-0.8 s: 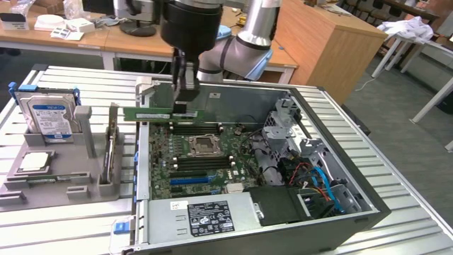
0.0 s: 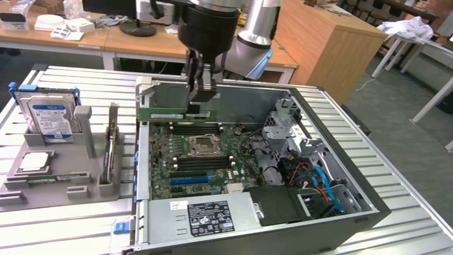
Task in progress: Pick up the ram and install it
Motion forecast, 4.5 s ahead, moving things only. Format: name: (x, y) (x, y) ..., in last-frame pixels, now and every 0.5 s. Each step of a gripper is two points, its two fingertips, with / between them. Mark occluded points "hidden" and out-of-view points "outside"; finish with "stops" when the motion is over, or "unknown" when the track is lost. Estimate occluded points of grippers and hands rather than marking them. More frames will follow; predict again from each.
green RAM stick: (176, 115) (184, 115) (188, 115) (189, 115) (191, 115) (194, 115) (197, 115) (201, 115) (205, 116) (209, 116)
gripper: (192, 111)/(192, 111) (198, 111)/(198, 111) (202, 111)/(202, 111) (202, 111)/(202, 111) (204, 111)/(204, 111) (206, 111)/(206, 112) (211, 111)/(211, 112) (215, 111)/(215, 112) (217, 111)/(217, 112) (221, 112)/(221, 112)

